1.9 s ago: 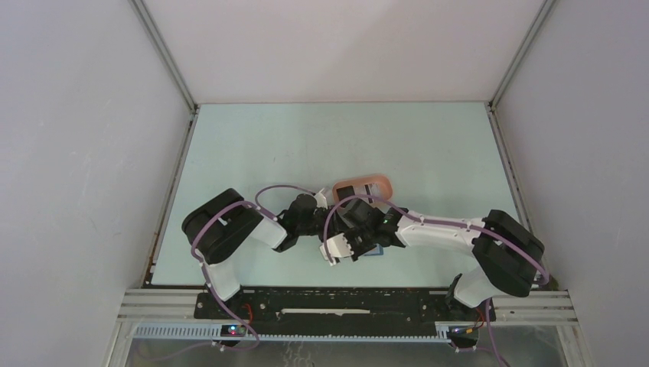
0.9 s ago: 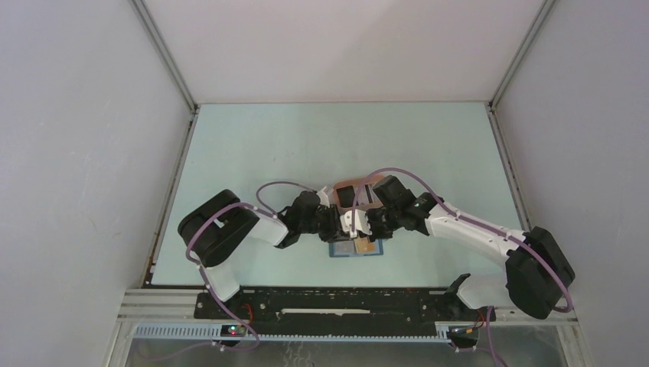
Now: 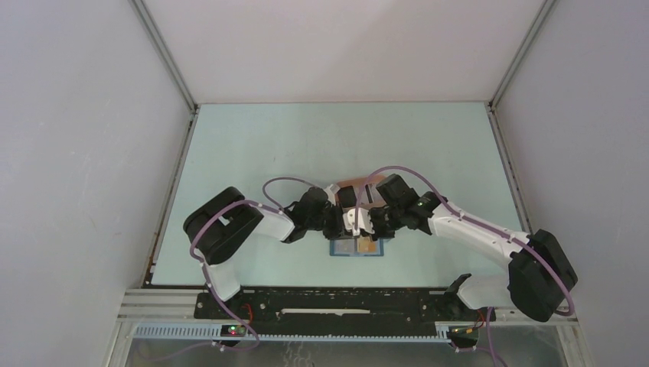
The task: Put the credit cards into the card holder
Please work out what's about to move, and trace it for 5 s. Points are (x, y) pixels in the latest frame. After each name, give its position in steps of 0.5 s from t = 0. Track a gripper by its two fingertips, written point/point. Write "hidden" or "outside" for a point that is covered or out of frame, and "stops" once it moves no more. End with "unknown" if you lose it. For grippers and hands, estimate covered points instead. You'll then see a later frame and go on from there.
robot's left gripper: (358, 236)/(358, 236) (352, 228)/(356, 227) (332, 212)/(336, 212) (295, 207)/(318, 210) (309, 227)/(329, 230) (318, 235)/(336, 235) (319, 227)/(335, 227) (333, 223)/(342, 224) (336, 232)/(343, 231) (343, 235)/(346, 234) (351, 233)/(355, 232)
robot's right gripper: (365, 235)/(365, 235) (370, 223)/(370, 218) (386, 212)/(390, 193) (385, 215)/(393, 196) (377, 237)/(382, 228) (381, 241)/(382, 240) stops

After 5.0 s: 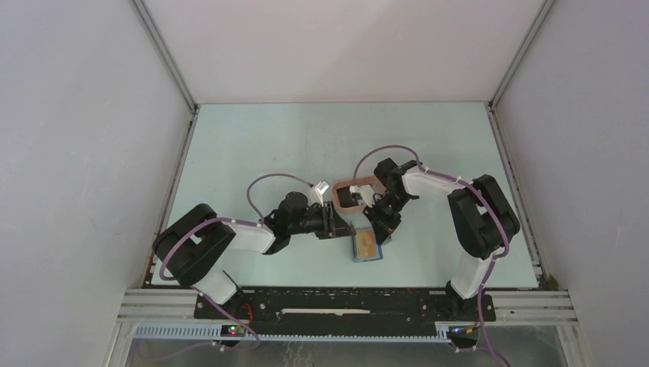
robot's left gripper: (351, 233)/(355, 232) (357, 231)/(362, 231) (365, 234)/(369, 234) (367, 238)/(367, 238) (367, 239)/(367, 239) (365, 237)/(366, 237) (360, 237)/(361, 237) (366, 233)/(366, 233) (367, 232)/(367, 232) (364, 232)/(364, 232) (354, 235)/(354, 235)
robot's right gripper: (379, 243)/(379, 242) (382, 231)/(384, 228) (387, 225)/(390, 221) (389, 234)/(392, 230) (388, 238)/(389, 238) (389, 231)/(389, 231) (385, 219)/(385, 219) (378, 227)/(378, 227) stops

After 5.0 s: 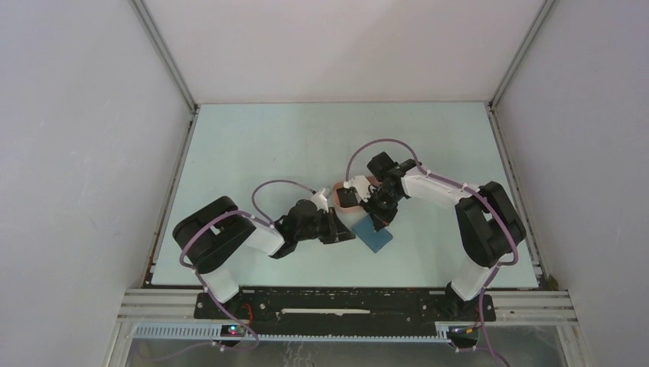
blue card holder: (372, 234) (372, 235) (371, 235) (371, 236) (369, 239) (369, 240) (369, 239) (368, 238) (376, 232) (388, 225) (404, 211)
robot's left gripper: (354, 235)/(354, 235) (347, 234)/(347, 234) (342, 234)/(342, 234) (337, 234)/(337, 234) (336, 235)/(336, 235) (336, 235)/(336, 235) (334, 235)/(334, 235) (328, 227)/(332, 228) (294, 212)/(309, 215) (286, 213)/(303, 215) (288, 214)/(306, 216)
robot's right gripper: (377, 229)/(377, 229) (377, 230)/(377, 230) (376, 232)/(376, 232) (376, 233)/(376, 233) (374, 235)/(374, 235) (373, 237)/(373, 237) (372, 242)/(373, 239) (376, 244)/(378, 230) (361, 255)/(364, 232) (379, 231)/(382, 221) (401, 212)/(407, 203)

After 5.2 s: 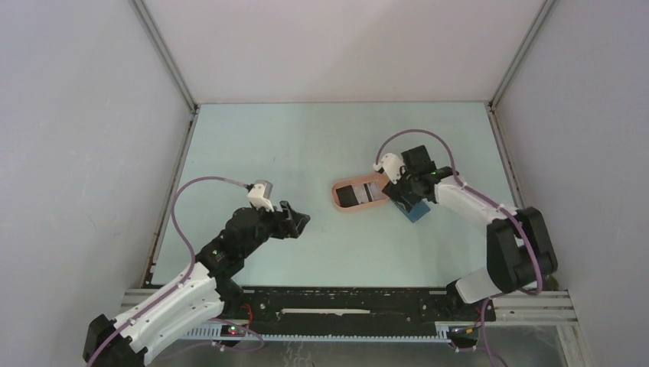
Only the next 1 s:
robot's left gripper: (288, 214)/(307, 216) (277, 171)/(300, 172) (261, 172)/(287, 176)
robot's right gripper: (403, 203)/(415, 187) (423, 147)/(452, 129) (428, 137)/(460, 126)

